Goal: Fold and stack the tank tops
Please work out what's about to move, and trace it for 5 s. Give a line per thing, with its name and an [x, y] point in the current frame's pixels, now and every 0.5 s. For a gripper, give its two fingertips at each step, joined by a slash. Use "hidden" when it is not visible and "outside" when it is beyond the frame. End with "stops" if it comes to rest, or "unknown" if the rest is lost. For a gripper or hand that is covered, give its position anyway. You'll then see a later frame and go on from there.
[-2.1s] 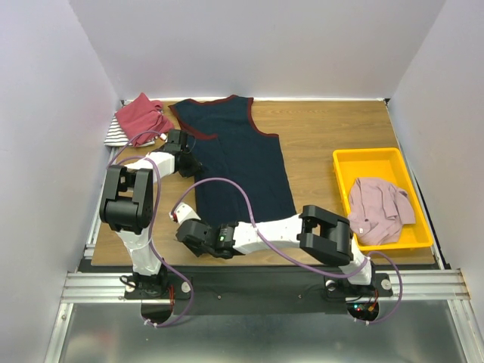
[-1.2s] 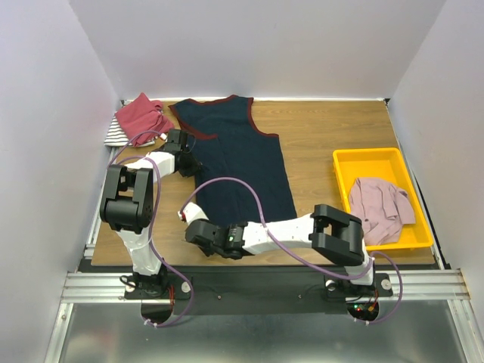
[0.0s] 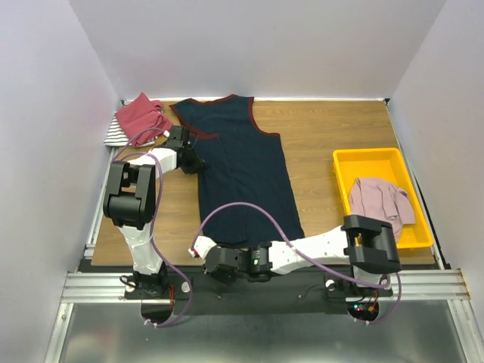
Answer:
robot's left gripper: [201, 170]/[202, 169] [197, 160]/[203, 157] [210, 202]/[210, 202] [210, 227]/[210, 227] [205, 226]/[205, 226] [194, 220]/[194, 220] [209, 241]/[209, 241] [211, 254]/[211, 254] [204, 243]/[204, 243] [249, 216]/[254, 214] [299, 226]/[311, 227]
robot's right gripper: [217, 274]/[221, 266] [228, 215]/[236, 211] [238, 182]/[247, 180] [221, 169]/[231, 166] [223, 159]/[234, 156] [230, 151]/[243, 150] [221, 152]/[238, 149] [223, 152]/[242, 148] [262, 125]/[283, 126] [274, 138]/[290, 140] [282, 142]/[295, 145]

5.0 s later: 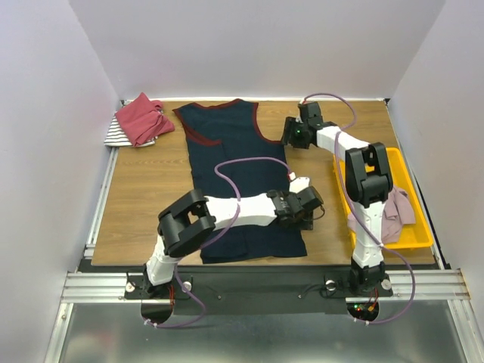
navy tank top with maroon trim: [239, 182] [239, 182] [239, 182] [238, 182] [238, 182] [237, 182] [237, 182] [237, 182] [232, 182] [228, 181] [226, 182]
robot's left gripper: [299, 226]/[311, 227] [302, 243]/[316, 244] [304, 243]/[306, 243] [302, 243]/[302, 243] [293, 244]/[293, 244] [295, 244]/[295, 244] [293, 246]/[293, 246] [294, 245]/[294, 245] [276, 247]/[276, 247] [263, 251]/[263, 251] [251, 256]/[251, 256]
robot's right gripper: [282, 142]/[295, 145] [293, 136]/[305, 140] [288, 135]/[300, 139] [283, 141]/[296, 145] [278, 140]/[292, 143] [279, 144]/[289, 146] [278, 143]/[285, 145] [282, 143]/[284, 144] [270, 137]/[271, 137] [240, 131]/[241, 131] [233, 139]/[234, 140]

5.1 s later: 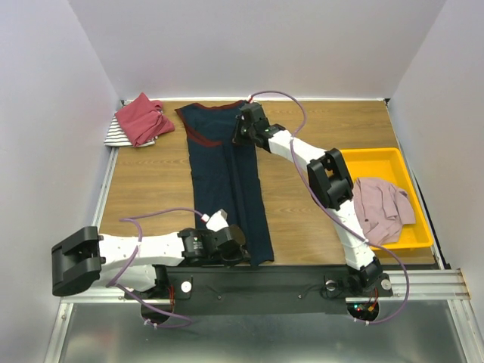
navy tank top with maroon trim: [225, 182] [224, 183] [224, 184] [224, 184] [224, 184] [224, 184] [227, 183] [232, 181] [249, 173] [251, 169] [251, 169]
robot's left gripper: [249, 257]/[249, 257] [242, 259]/[242, 259] [237, 258]/[238, 258] [230, 249]/[236, 245] [205, 243]/[218, 227] [173, 182]/[189, 167] [182, 150]/[198, 141] [194, 147]/[199, 145] [221, 140]/[225, 138] [205, 134]/[219, 126] [207, 184]/[217, 178]
robot's right gripper: [231, 137]/[233, 138] [227, 141]/[228, 141] [225, 141]/[227, 141] [216, 133]/[228, 136] [248, 161]/[264, 163] [249, 172]/[265, 174] [241, 146]/[257, 147] [250, 141]/[252, 142] [271, 133]/[274, 133] [267, 130]/[287, 130] [284, 156]/[305, 160]

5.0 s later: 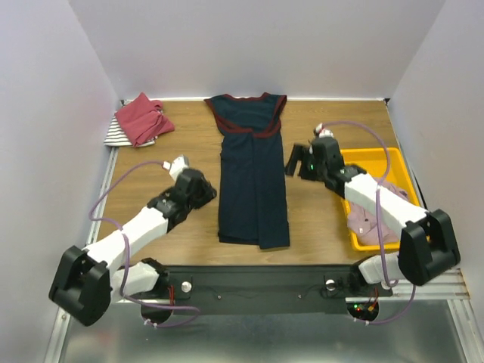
navy tank top with maroon trim: [251, 169] [251, 169] [252, 170] [250, 172] [250, 172] [250, 173] [250, 174] [251, 175] [247, 183] [245, 166] [245, 158]
robot's left gripper: [207, 196]/[216, 190] [213, 234]/[221, 228] [219, 236]/[225, 232] [217, 243]/[219, 241] [220, 244]/[224, 241] [219, 247]/[231, 243] [227, 248]/[227, 247] [230, 250]/[230, 250] [229, 261]/[229, 261] [231, 210]/[231, 210] [226, 179]/[226, 179]
robot's right gripper: [284, 172]/[305, 176] [281, 226]/[300, 230] [280, 235]/[297, 239] [279, 238]/[293, 242] [274, 244]/[287, 248] [276, 249]/[289, 253] [281, 247]/[292, 251] [291, 244]/[293, 245] [285, 246]/[286, 246] [278, 207]/[279, 207] [270, 177]/[271, 177]

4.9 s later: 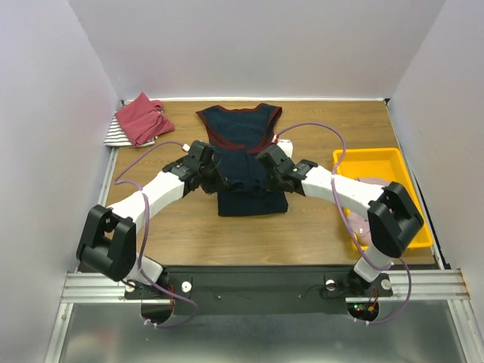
navy tank top with maroon trim: [245, 160] [243, 150] [243, 147] [245, 165] [247, 183] [248, 193] [246, 190] [245, 188] stops
robot's left gripper: [227, 186]/[227, 186] [222, 169]/[222, 169] [223, 163]/[223, 163] [227, 188]/[227, 188] [237, 225]/[237, 225] [233, 213]/[233, 213] [220, 200]/[220, 200] [217, 195]/[221, 192] [214, 179]/[219, 176] [231, 220]/[231, 220] [228, 227]/[228, 227]
robot's right gripper: [272, 183]/[273, 184] [265, 164]/[266, 164] [261, 159]/[262, 159] [265, 179]/[267, 179] [268, 219]/[269, 219] [269, 202]/[270, 202] [266, 191]/[268, 191] [263, 185]/[276, 186] [256, 182]/[269, 182] [254, 202]/[265, 200] [255, 170]/[269, 170]

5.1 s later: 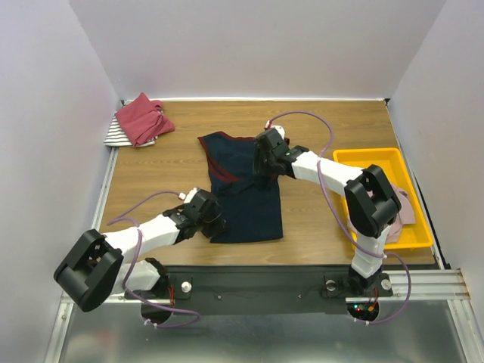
robot's left gripper: [227, 227]/[227, 227] [218, 218]/[218, 217] [212, 219]/[212, 218] [211, 230]/[214, 226] [212, 231]/[212, 230] stops
robot's right gripper: [256, 169]/[270, 169] [233, 182]/[242, 178] [218, 201]/[223, 196] [216, 190]/[221, 184] [217, 181]/[223, 175] [223, 182]/[229, 176] [216, 194]/[221, 187] [214, 191]/[219, 184] [216, 190]/[221, 183] [218, 186]/[219, 184] [217, 179]/[219, 177]

